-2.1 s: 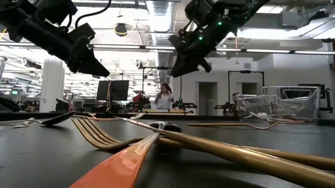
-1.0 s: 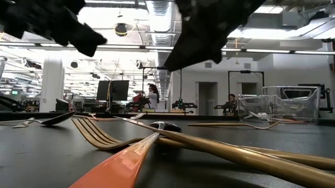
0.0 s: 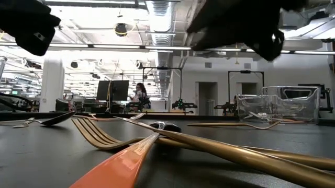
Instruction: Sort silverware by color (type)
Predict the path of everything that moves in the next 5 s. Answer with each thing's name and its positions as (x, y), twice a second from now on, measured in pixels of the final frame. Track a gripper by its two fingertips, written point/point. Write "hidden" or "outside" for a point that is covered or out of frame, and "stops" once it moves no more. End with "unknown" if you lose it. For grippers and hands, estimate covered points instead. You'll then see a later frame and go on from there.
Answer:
gold knife: (246, 156) (245, 155) (238, 146) (234, 133) (244, 129) (249, 130) (253, 132) (257, 134) (264, 132) (219, 83) (160, 39)
gold fork: (196, 146) (196, 146) (202, 144) (215, 141) (228, 138) (231, 137) (232, 138) (232, 138) (236, 137) stops
orange-handled spoon: (131, 156) (130, 156) (131, 154) (136, 148) (148, 142) (152, 140) (155, 139) (158, 138) (162, 134) (164, 132) (164, 132)
robot's left gripper: (57, 20)/(49, 12) (63, 23)/(57, 16) (65, 25)/(59, 18) (65, 26)/(59, 20) (66, 26)/(61, 19) (65, 27)/(59, 20) (65, 28)/(59, 21) (65, 28)/(60, 21) (68, 29)/(64, 23) (91, 43)/(89, 34) (122, 29)/(114, 19)
robot's right gripper: (190, 31)/(197, 49) (180, 108)/(190, 116) (194, 151)/(201, 151) (201, 137)/(202, 137) (214, 121)/(218, 120) (237, 127)/(240, 124) (254, 137)/(255, 134) (265, 146)/(263, 139) (255, 143)/(254, 139) (203, 78)/(203, 78) (152, 39)/(152, 39)

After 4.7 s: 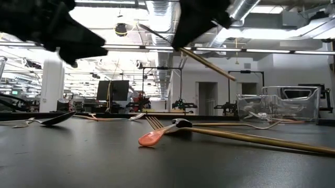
gold knife: (187, 52) (142, 31) (139, 39) (137, 44) (136, 46) (135, 47) (132, 68) (102, 70) (65, 65) (41, 56) (38, 42)
robot's left gripper: (108, 51)/(105, 43) (127, 35)/(120, 27) (123, 36)/(112, 29) (130, 29)/(121, 21) (131, 13)/(123, 6) (133, 16)/(132, 15) (139, 47)/(139, 47) (128, 53)/(128, 53) (91, 46)/(91, 46) (43, 57)/(43, 57) (43, 10)/(43, 10)
robot's right gripper: (174, 50)/(175, 50) (126, 21)/(127, 22) (127, 21)/(127, 22) (130, 28)/(130, 28) (131, 32)/(131, 33) (131, 33)/(131, 33) (131, 46)/(134, 50) (141, 66)/(145, 70) (142, 65)/(146, 70) (143, 67)/(147, 71) (144, 69)/(148, 73)

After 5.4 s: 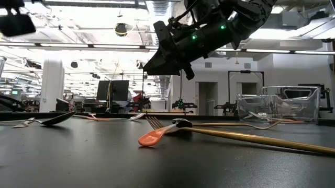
robot's left gripper: outside outside outside outside outside outside outside outside outside outside (96, 46)/(95, 45)
robot's right gripper: (144, 69)/(148, 73) (146, 72)/(150, 76) (148, 70)/(152, 74) (147, 79)/(155, 85) (138, 103)/(149, 109) (139, 103)/(149, 109) (133, 104)/(139, 107) (144, 91)/(149, 92) (145, 90)/(150, 93) (157, 95)/(165, 98) (179, 48)/(184, 51)

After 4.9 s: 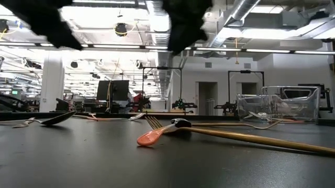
orange-handled spoon: (118, 119) (118, 119) (118, 119) (119, 119) (129, 98) (131, 89) (130, 93) (129, 88) (130, 86) (133, 90) (139, 89)
robot's left gripper: (83, 49)/(82, 47) (122, 77)/(122, 77) (121, 116)/(123, 116) (124, 121)/(124, 121) (145, 95)/(145, 95) (146, 82)/(146, 82) (143, 86)/(143, 86) (133, 82)/(133, 82) (134, 85)/(134, 85) (136, 90)/(136, 90) (139, 87)/(139, 87)
robot's right gripper: (168, 54)/(173, 58) (196, 60)/(202, 65) (193, 65)/(198, 69) (192, 61)/(198, 66) (168, 81)/(176, 87) (155, 73)/(163, 80) (153, 73)/(160, 80) (152, 72)/(159, 80) (148, 63)/(154, 68) (144, 66)/(147, 69) (148, 72)/(151, 75)

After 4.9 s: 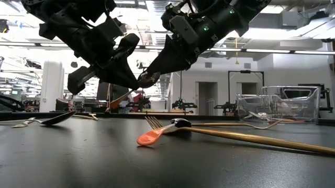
orange-handled spoon: (133, 90) (159, 85) (212, 68) (257, 71) (268, 87) (274, 105) (277, 119) stops
robot's left gripper: (138, 88)/(138, 88) (141, 85)/(141, 85) (137, 90)/(136, 93) (135, 95)/(133, 97) (135, 95)/(133, 97) (134, 95)/(132, 98) (132, 98)/(130, 100) (119, 92)/(117, 92) (75, 69)/(74, 68) (51, 104)/(49, 105) (36, 99)/(31, 98)
robot's right gripper: (148, 71)/(151, 74) (151, 76)/(151, 76) (217, 58)/(217, 58) (257, 63)/(257, 63) (266, 77)/(266, 76) (250, 81)/(258, 78) (199, 40)/(206, 46) (150, 35)/(158, 44) (140, 17)/(147, 32) (140, 30)/(147, 42) (140, 36)/(147, 46)

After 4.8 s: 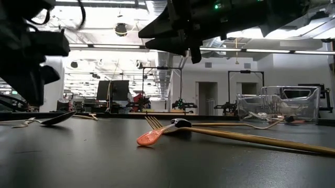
orange-handled spoon: (37, 121) (37, 121) (37, 121) (37, 121) (36, 121) (35, 120) (36, 116) (43, 98) (103, 57) (127, 39) (129, 38)
clear plastic bin: hidden (1, 63) (7, 92) hidden (2, 70) stops
robot's left gripper: (34, 107)/(30, 105) (66, 93)/(62, 92) (83, 102)/(74, 102) (58, 100)/(39, 93) (93, 97)/(84, 96) (74, 124)/(62, 125) (79, 117)/(77, 118) (90, 96)/(90, 96) (143, 32)/(143, 32) outside outside
robot's right gripper: (140, 35)/(147, 46) (140, 36)/(147, 46) (140, 36)/(147, 46) (140, 36)/(147, 47) (140, 37)/(147, 47) (140, 35)/(147, 45) (140, 35)/(147, 46) (140, 35)/(147, 46) (142, 44)/(150, 55) (136, 21)/(143, 36) (133, 20)/(135, 27)

